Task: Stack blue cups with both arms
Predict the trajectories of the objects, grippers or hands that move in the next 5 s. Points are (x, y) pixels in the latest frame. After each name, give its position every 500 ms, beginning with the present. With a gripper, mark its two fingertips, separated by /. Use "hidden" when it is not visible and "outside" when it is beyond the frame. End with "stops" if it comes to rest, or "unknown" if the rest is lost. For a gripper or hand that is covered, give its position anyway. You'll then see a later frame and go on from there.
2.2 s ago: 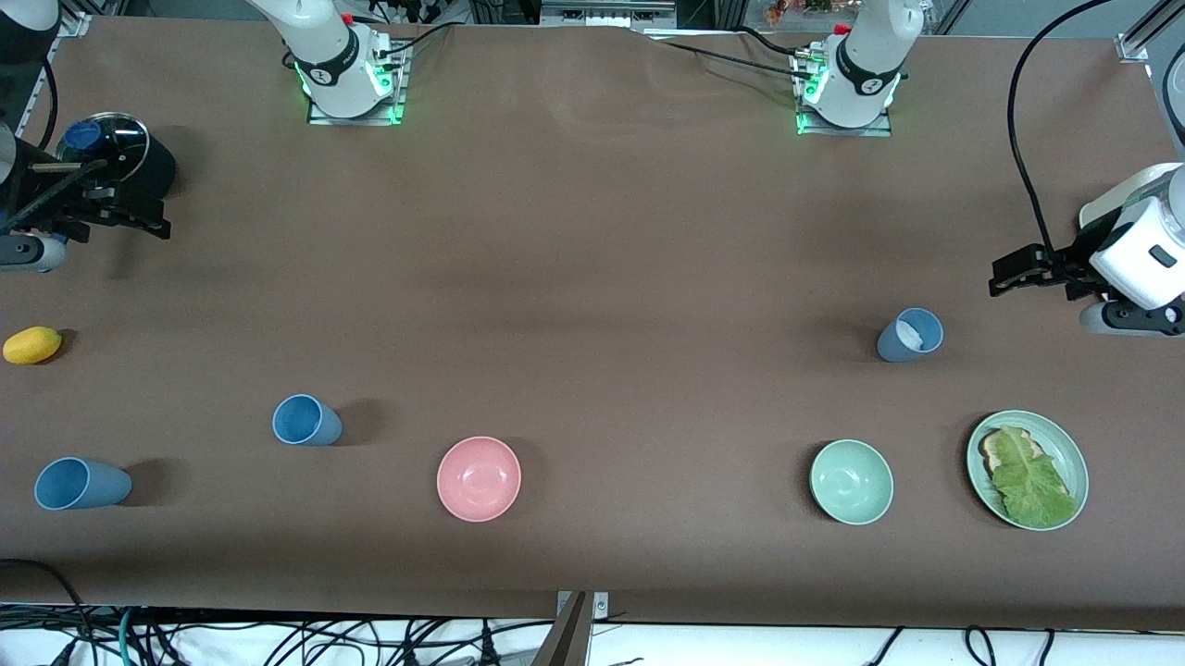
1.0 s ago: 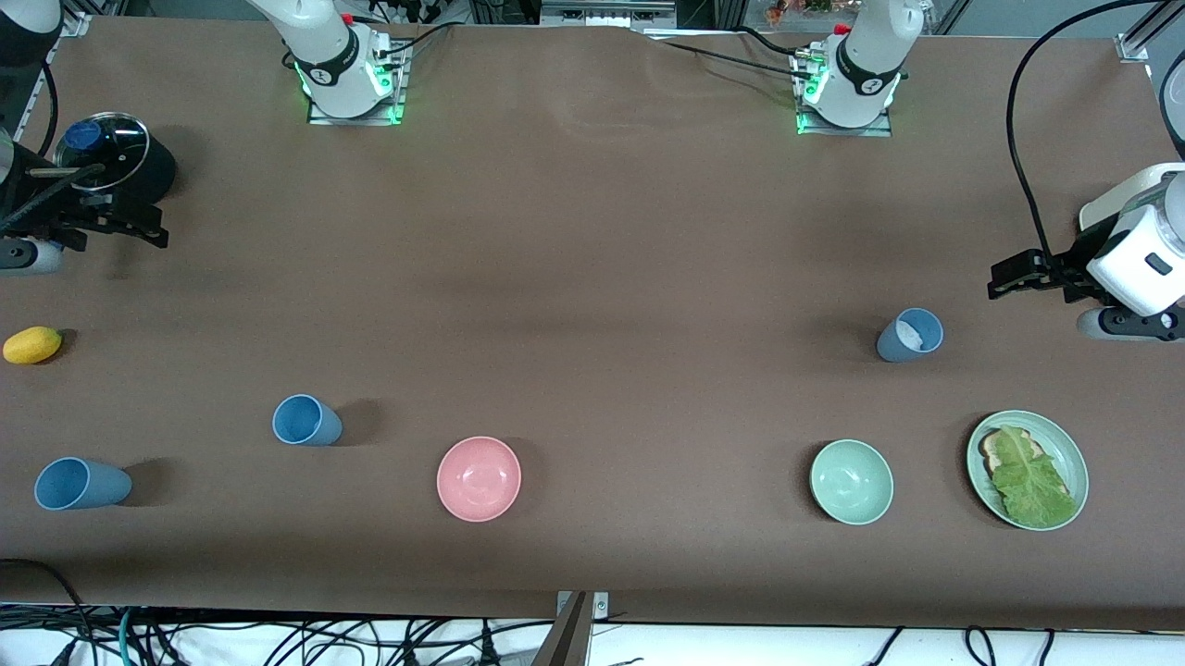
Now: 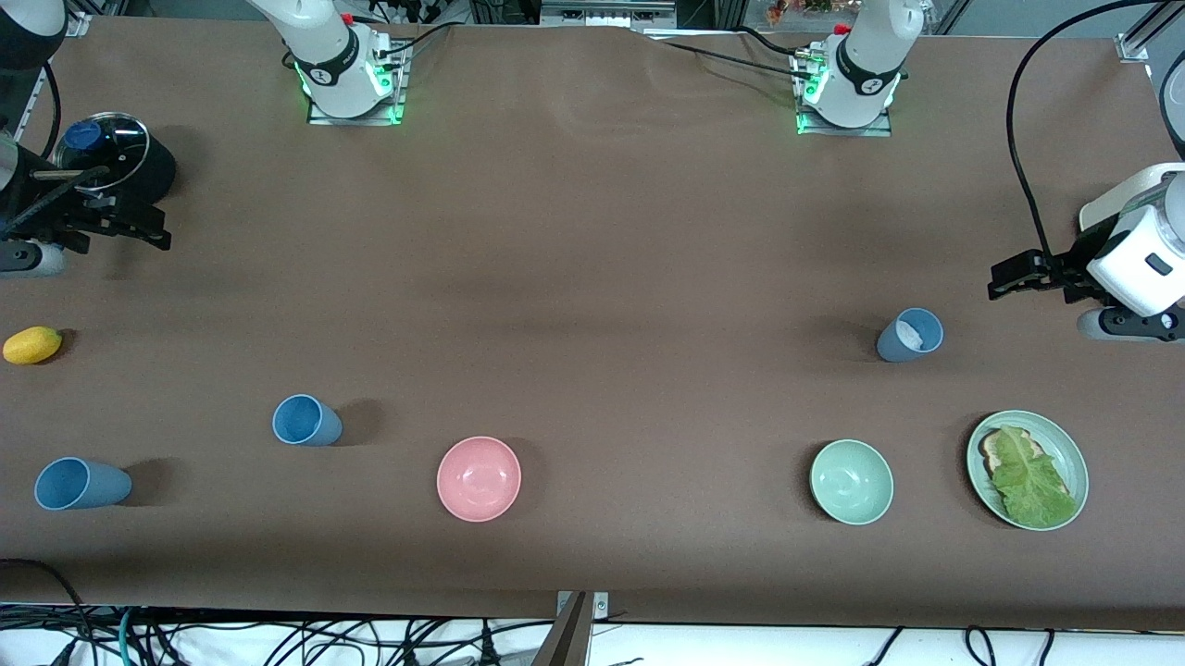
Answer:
blue cup with pale interior: (909, 335) (909, 335) (909, 335) (909, 335) (909, 335) (909, 335) (909, 335) (909, 335) (909, 334) (872, 331) (764, 324)
robot's left gripper: (993, 292)/(1063, 295) (993, 292)/(1063, 295) (993, 292)/(1063, 295) (992, 292)/(1063, 295) (990, 293)/(1060, 297) (957, 325)/(1018, 326) (937, 320)/(990, 320) (921, 312)/(972, 312) (918, 318)/(946, 319) (902, 329)/(902, 329) (785, 319)/(785, 319)
robot's right gripper: (89, 246)/(164, 243) (89, 246)/(164, 243) (88, 246)/(162, 243) (87, 246)/(161, 243) (77, 246)/(150, 245) (134, 305)/(196, 305) (173, 360)/(232, 359) (215, 397)/(270, 395) (229, 418)/(283, 415) (256, 424)/(300, 422) (279, 424)/(296, 423)

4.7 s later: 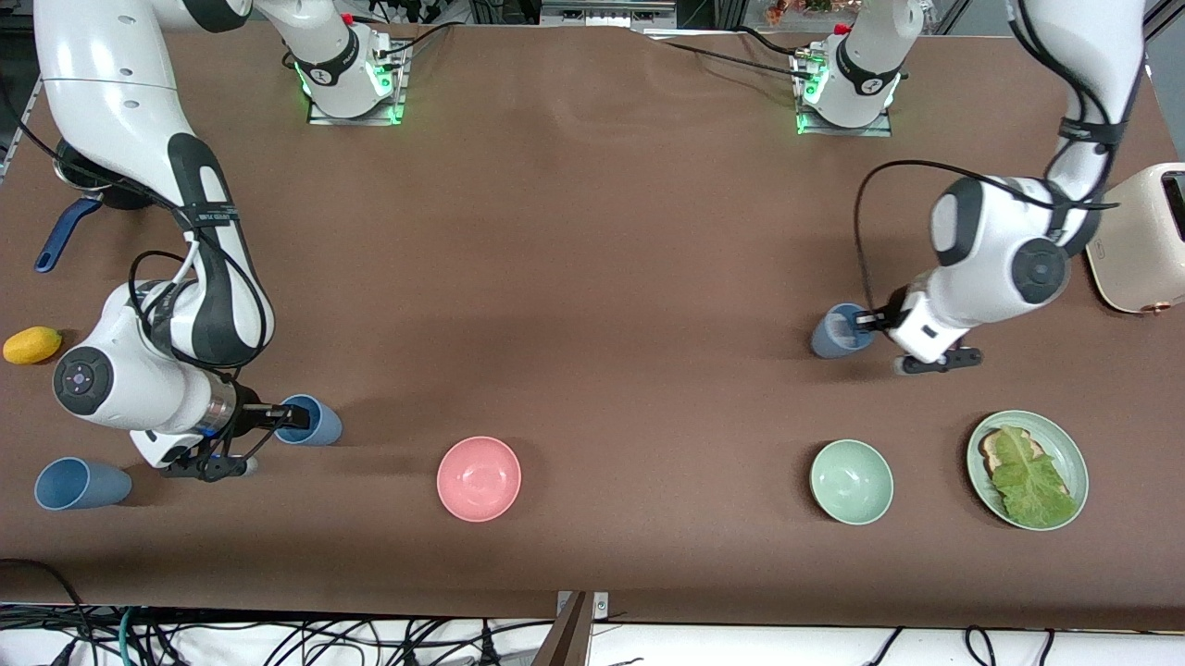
blue cup: (305, 420) (310, 420) (317, 420) (323, 385) (427, 347) (551, 304) (624, 289) (634, 297) (637, 308) stops
blue cup with pale interior: (842, 331) (698, 319) (630, 327) stops
robot's left gripper: (860, 327)/(861, 327) (708, 306)/(708, 306) (647, 315)/(647, 315) (664, 346)/(695, 331) (786, 357)/(840, 339) (931, 376)/(987, 366) (965, 368)/(1023, 364) (973, 356)/(1033, 352) (1002, 319)/(1068, 319) (1007, 282)/(1080, 284) (993, 283)/(1065, 285)
robot's right gripper: (269, 423)/(303, 423) (285, 423)/(291, 423) (289, 422)/(291, 422) (285, 387)/(287, 387) (403, 345)/(406, 346) (532, 292)/(534, 293) (599, 290)/(601, 291) (609, 285)/(611, 286) (615, 294)/(617, 295) (604, 296)/(618, 302) (505, 312)/(559, 333)

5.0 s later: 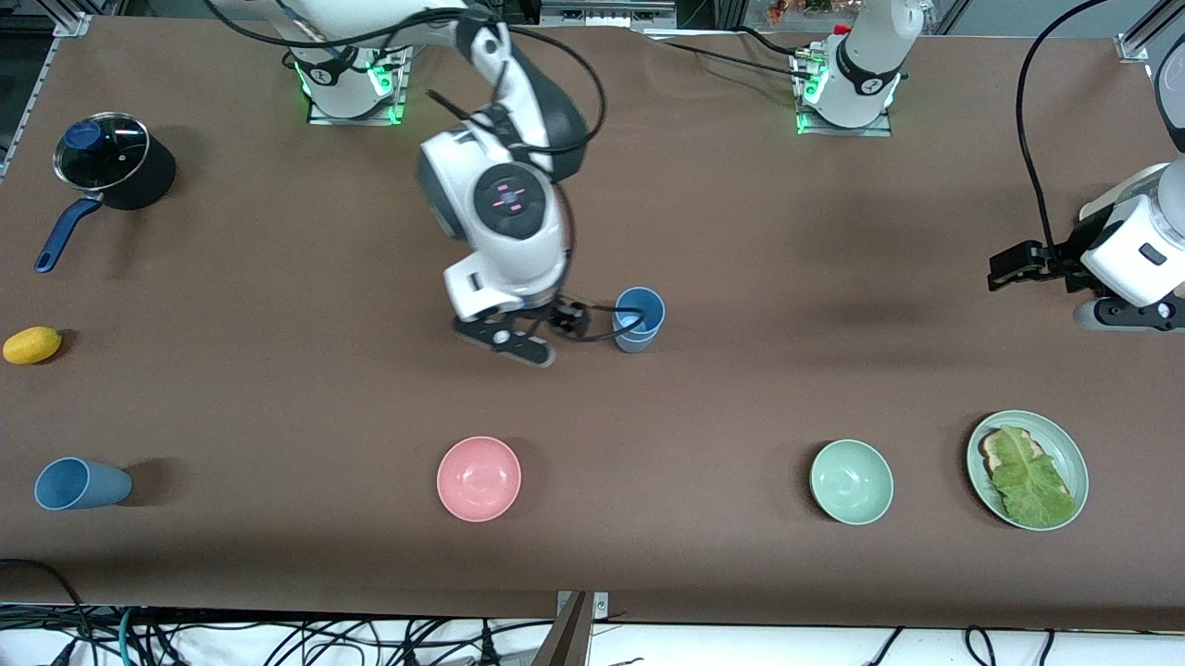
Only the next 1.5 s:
robot's right gripper: (515, 310)/(567, 331) (327, 310)/(393, 321) (145, 265)/(211, 272) (147, 241)/(214, 245)

